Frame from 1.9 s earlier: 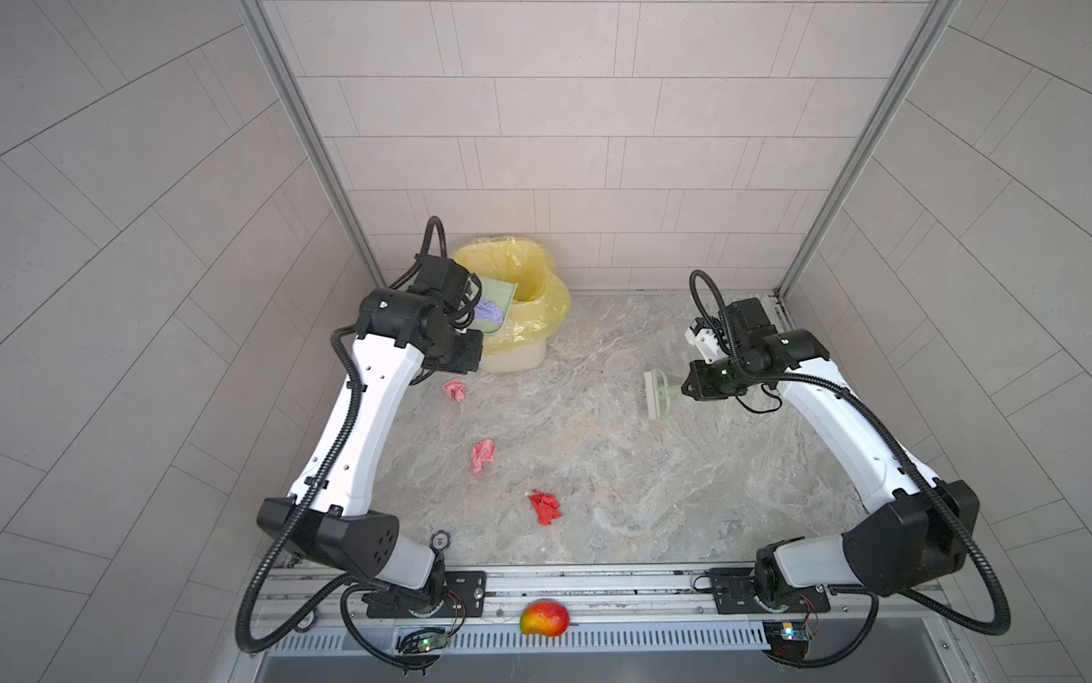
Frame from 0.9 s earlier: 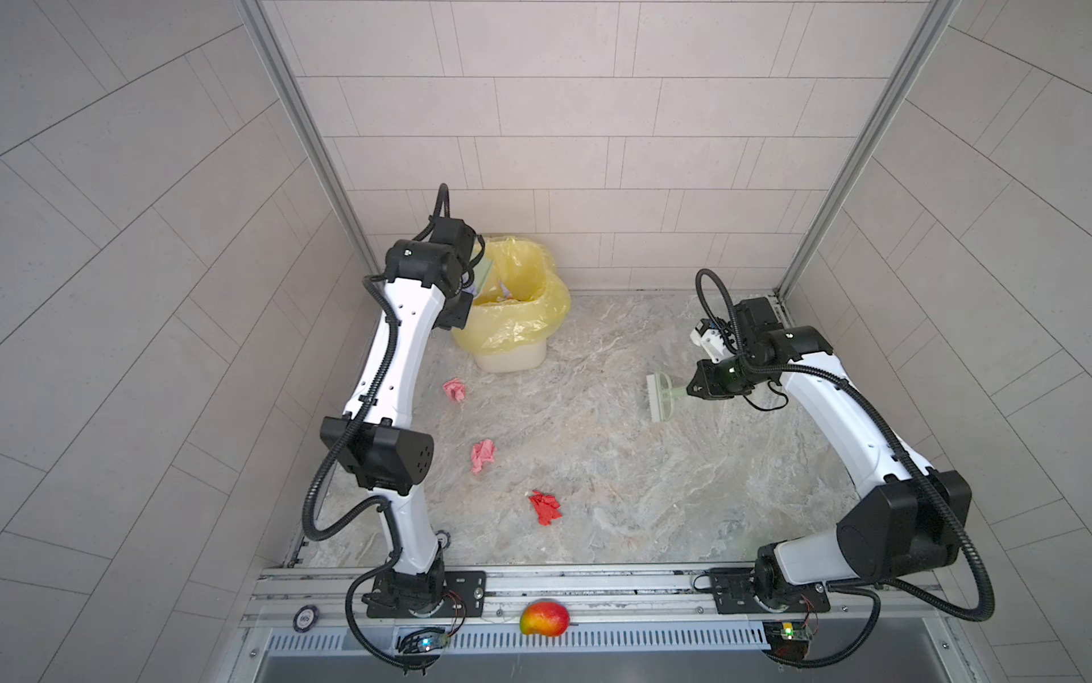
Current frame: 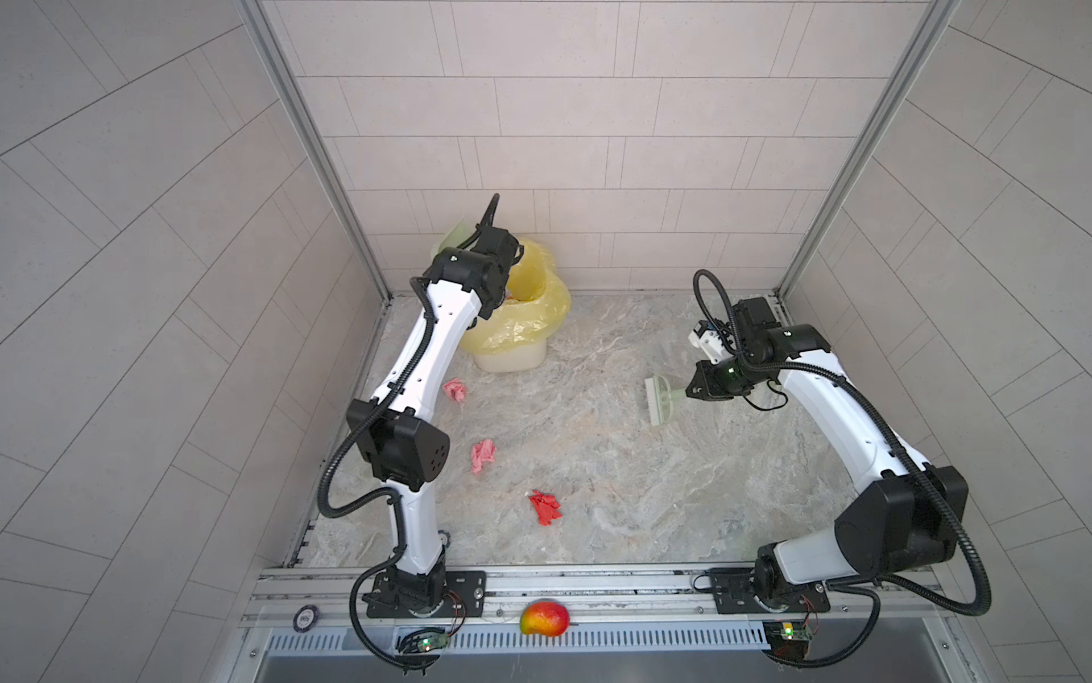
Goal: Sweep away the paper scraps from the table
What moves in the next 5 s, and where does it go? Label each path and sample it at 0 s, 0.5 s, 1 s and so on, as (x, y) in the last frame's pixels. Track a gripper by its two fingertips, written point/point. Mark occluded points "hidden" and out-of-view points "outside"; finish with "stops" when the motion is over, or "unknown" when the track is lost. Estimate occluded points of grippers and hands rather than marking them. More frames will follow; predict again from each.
green dustpan: (459, 248) (485, 263) (476, 253) (468, 243) (464, 262) (479, 303) (487, 319) (491, 328) (514, 353) (537, 402) (556, 452)
green hand brush: (665, 398) (665, 398) (662, 399) (658, 401) (621, 426) (559, 495) (543, 505) (567, 483) (592, 446) (626, 430) (636, 410)
red paper scrap: (544, 507) (544, 507) (544, 507) (544, 507) (544, 507) (544, 507) (544, 506) (561, 475) (585, 435) (590, 431) (592, 429)
left gripper: (473, 273)/(478, 266) (497, 287)/(502, 278) (489, 280)/(495, 273) (481, 274)/(487, 267) (465, 297)/(474, 298) (468, 333)/(478, 336) (472, 347)/(482, 350) (474, 355)/(485, 359) (493, 379)/(503, 384) (517, 423)/(526, 429) (535, 466)/(544, 473)
right gripper: (684, 388)/(686, 394) (684, 388)/(686, 394) (681, 389)/(683, 396) (679, 390)/(680, 397) (645, 413)/(647, 420) (581, 473)/(587, 479) (556, 485)/(563, 490) (572, 466)/(580, 471) (597, 432)/(604, 437) (634, 417)/(641, 424) (640, 399)/(647, 405)

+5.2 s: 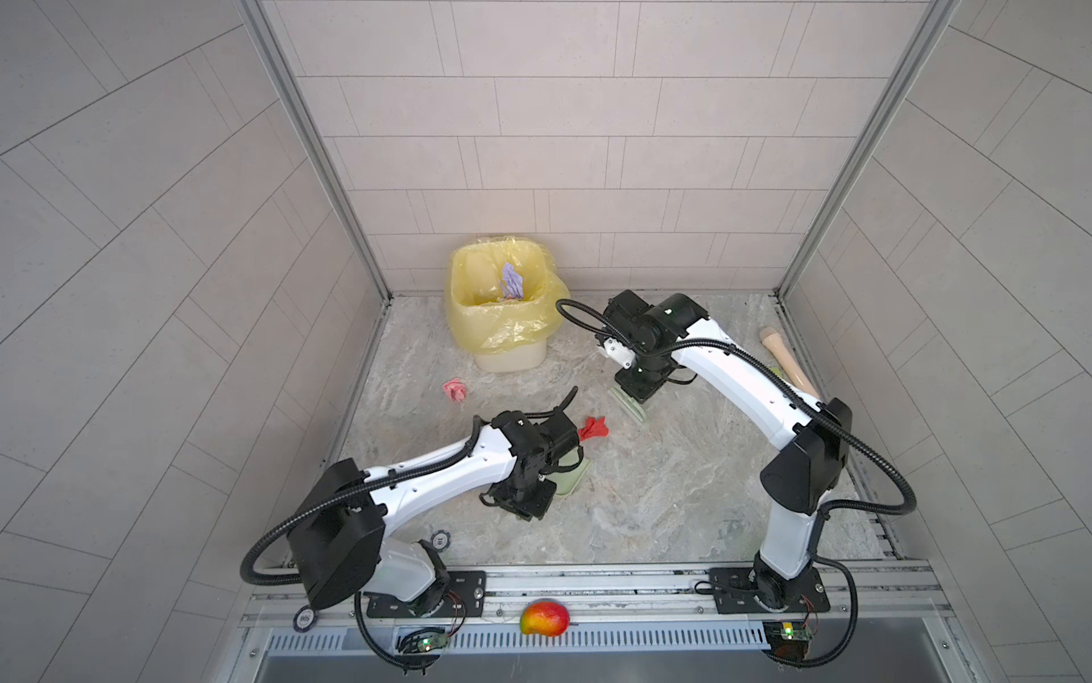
green dustpan: (563, 473) (570, 476) (572, 476) (572, 475) (572, 475) (572, 475) (572, 475) (572, 475) (571, 472) (569, 459) (560, 415)
green hand brush: (633, 401) (616, 394) (613, 397) (611, 402) (605, 408) (593, 429) (595, 426) (587, 431) (590, 439) (615, 426) (643, 413)
red paper scrap: (592, 429) (592, 429) (592, 429) (592, 429) (591, 430) (575, 447) (568, 457) (565, 462) (563, 463) (562, 451) (554, 411)
left gripper: (541, 483)/(549, 490) (548, 485)/(556, 492) (549, 484)/(556, 491) (548, 482)/(555, 489) (548, 482)/(555, 488) (548, 482)/(555, 488) (548, 482)/(555, 488) (548, 482)/(555, 488) (547, 480)/(555, 487) (545, 470)/(553, 477) (535, 434)/(544, 440)
right gripper: (635, 391)/(642, 396) (618, 386)/(625, 391) (613, 388)/(620, 393) (608, 392)/(615, 397) (603, 397)/(610, 403) (592, 416)/(599, 421) (596, 412)/(603, 417) (589, 415)/(596, 420) (595, 422)/(602, 427) (624, 409)/(631, 415) (657, 399)/(662, 406)

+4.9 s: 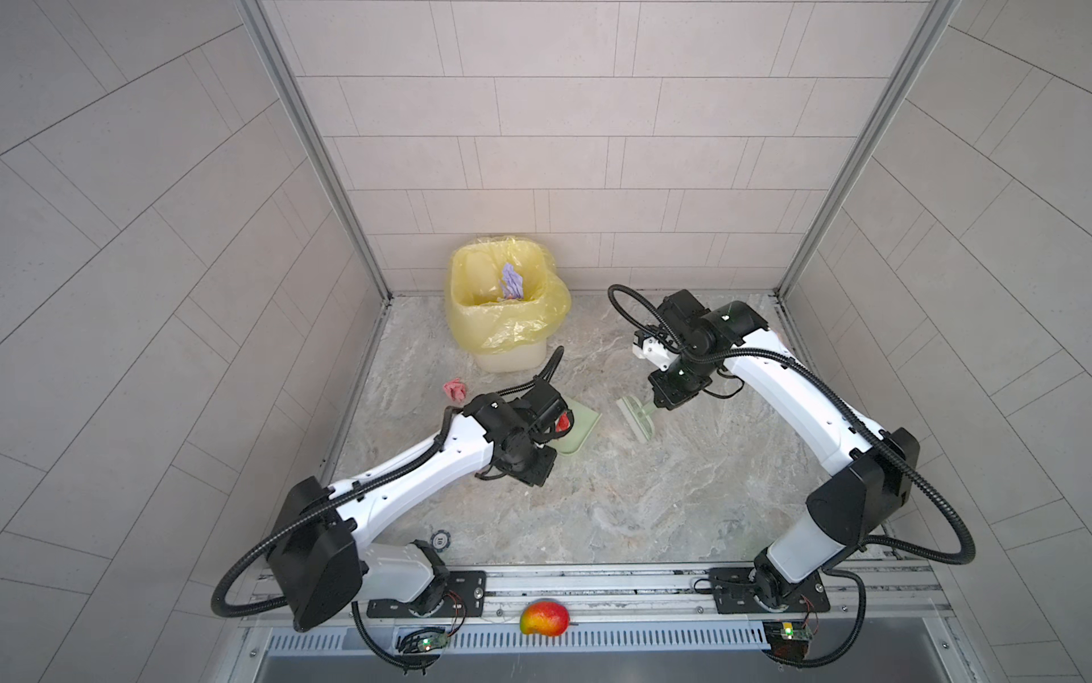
green dustpan: (567, 429) (536, 360) (507, 327) (478, 293) (458, 263) (457, 246) (474, 255) (473, 248) (461, 240) (450, 293) (435, 326)
green hand brush: (643, 413) (643, 412) (646, 415) (649, 418) (648, 424) (645, 425) (645, 428) (641, 427) (602, 432) (530, 455) (482, 463)
red paper scrap: (560, 423) (529, 362) (502, 331) (475, 300) hidden hidden hidden hidden hidden hidden hidden
left gripper: (541, 446)/(549, 452) (512, 386)/(522, 391) (488, 351)/(497, 356) (463, 316)/(472, 321) (453, 288)/(460, 294) (463, 267)/(468, 276) (483, 281)/(490, 275) (483, 278)/(490, 270) (466, 282)/(475, 281) (444, 331)/(454, 333) (427, 361)/(437, 362)
right gripper: (657, 400)/(662, 406) (659, 396)/(664, 403) (664, 400)/(668, 407) (669, 404)/(672, 411) (671, 409)/(673, 416) (671, 411)/(672, 418) (671, 414)/(672, 421) (667, 414)/(669, 421) (629, 419)/(631, 426) (554, 440)/(557, 447) (501, 446)/(505, 453)

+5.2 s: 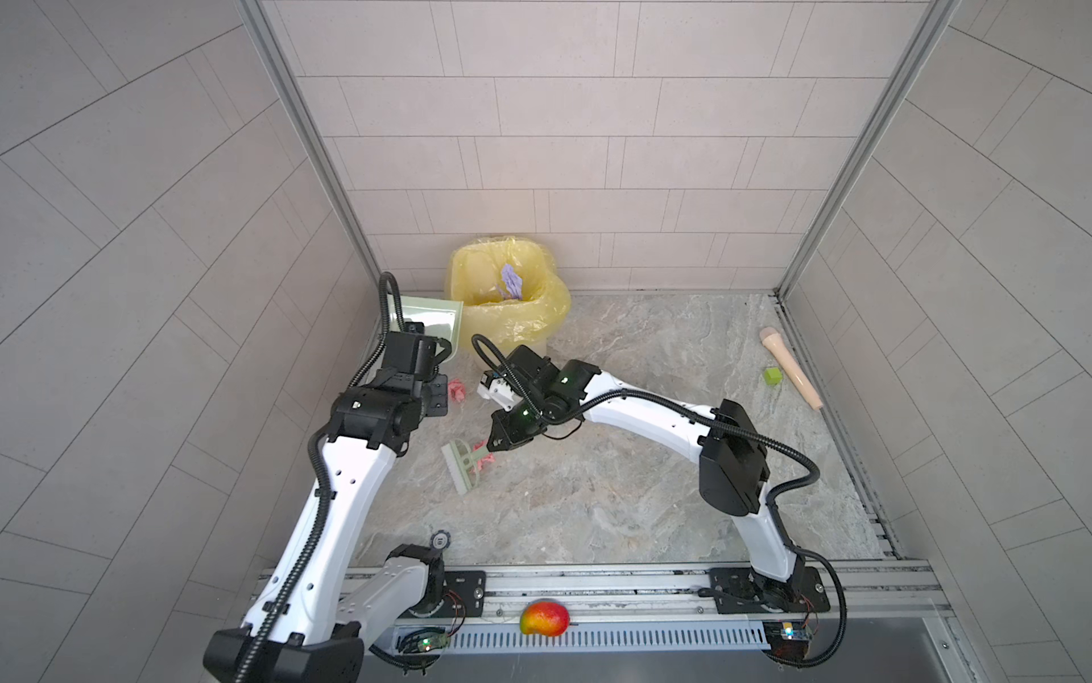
green dustpan: (428, 331) (435, 336) (449, 343) (510, 369) (558, 414) (584, 452) (595, 469) (602, 467) stops
green hand brush: (469, 463) (488, 458) (546, 446) (601, 434) (644, 414) (661, 411) (662, 415) (659, 413) (655, 417) (646, 424) (631, 439)
larger pink paper scrap: (483, 454) (490, 447) (560, 449) (609, 448) (629, 442) (631, 441) (631, 441) (631, 441) (631, 441) (630, 441) (615, 455)
left gripper: (421, 365)/(432, 367) (428, 369)/(439, 371) (439, 374)/(449, 376) (491, 394)/(501, 398) (534, 429)/(543, 436) (557, 460)/(565, 467) (569, 474)/(576, 483) (574, 472)/(581, 480) stops
right gripper: (486, 444)/(490, 451) (508, 441)/(510, 447) (567, 430)/(568, 437) (620, 423)/(622, 430) (660, 404)/(662, 411) (673, 400)/(676, 406) (667, 402)/(673, 409) (660, 402)/(667, 407) (654, 406)/(661, 412) (646, 412)/(652, 417) (632, 424)/(639, 429)

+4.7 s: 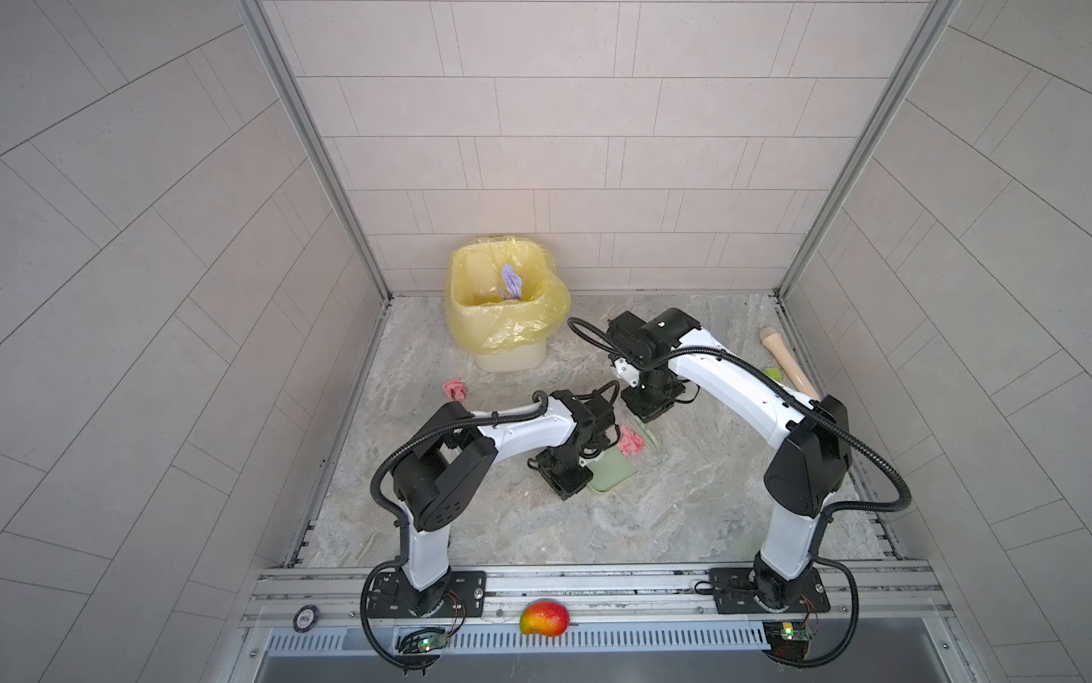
green dustpan: (606, 466) (606, 468) (603, 465) (595, 432) (578, 388) (525, 346) (465, 308) (439, 282) (453, 268) (468, 263) (474, 256)
green hand brush: (642, 427) (625, 447) (646, 435) (655, 430) (659, 427) (659, 427) (661, 426) (666, 426) stops
larger pink paper scrap: (630, 441) (606, 464) (603, 463) (594, 430) (577, 387) (525, 350) (466, 315) (442, 289) (456, 277) (471, 278) hidden
left gripper: (578, 470)/(585, 478) (578, 471)/(585, 480) (577, 469)/(584, 477) (567, 439)/(574, 448) (548, 401)/(555, 409) (499, 366)/(508, 372) (445, 333)/(455, 337) (423, 305)/(433, 308) (439, 288)/(448, 293) (461, 285)/(468, 289) (478, 281)/(485, 277)
right gripper: (642, 415)/(648, 420) (626, 430)/(633, 435) (650, 418)/(657, 423) (663, 413)/(669, 419) (669, 412)/(674, 418) (670, 411)/(674, 418) (671, 409)/(675, 416) (676, 409)/(681, 416) stops

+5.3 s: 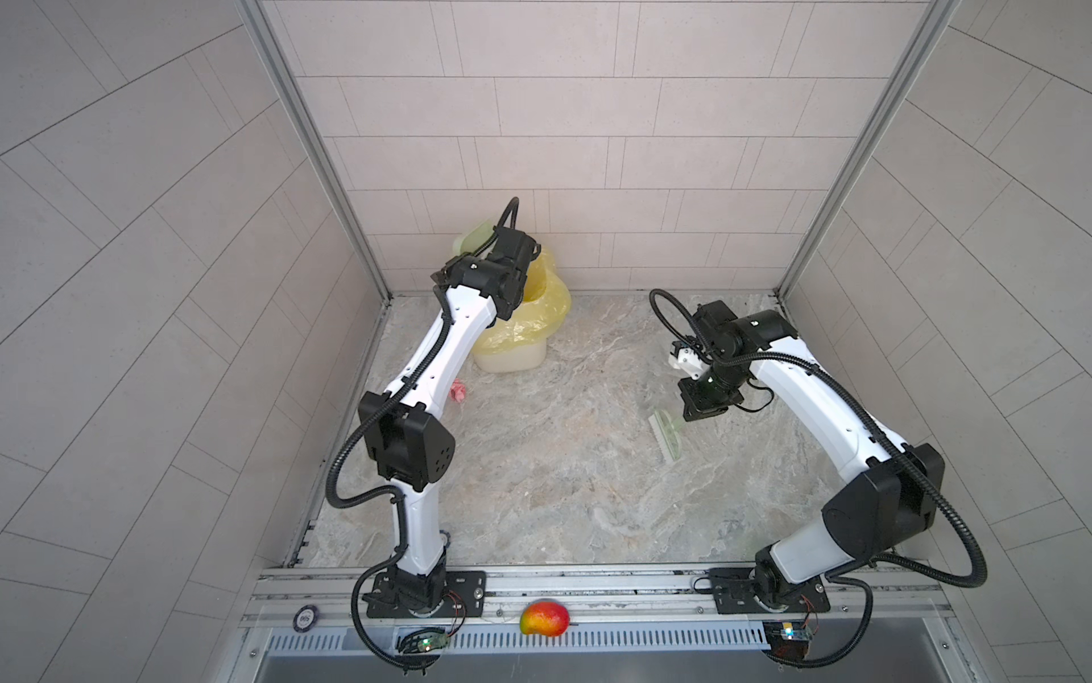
green dustpan: (478, 251) (476, 253) (464, 239) (418, 301) (404, 338) (406, 352) (409, 355) (412, 355) (416, 356) (434, 361) (473, 367)
green hand brush: (672, 432) (672, 434) (638, 430) (551, 415) (473, 413) (447, 403) (447, 389) (473, 402) (526, 413) (586, 403) (563, 420)
small pink paper scrap: (456, 391) (456, 391) (456, 391) (456, 391) (456, 391) (456, 391) (456, 391) (473, 401) (523, 416) (574, 419) (575, 417)
left gripper: (488, 278)/(495, 270) (488, 280)/(495, 271) (474, 271)/(481, 265) (415, 336)/(425, 338) (401, 374)/(411, 374) (403, 386)/(413, 386) (406, 389)/(416, 389) (406, 389)/(417, 389) (410, 390)/(420, 390) (425, 392)/(435, 394) (459, 396)/(469, 400)
right gripper: (682, 413)/(688, 420) (684, 415)/(689, 422) (655, 417)/(659, 423) (577, 408)/(577, 417) (497, 412)/(497, 420) (464, 410)/(462, 417) (467, 396)/(464, 403) (494, 410)/(490, 417) (546, 421)/(543, 428) (603, 406)/(599, 413) (578, 415)/(577, 422)

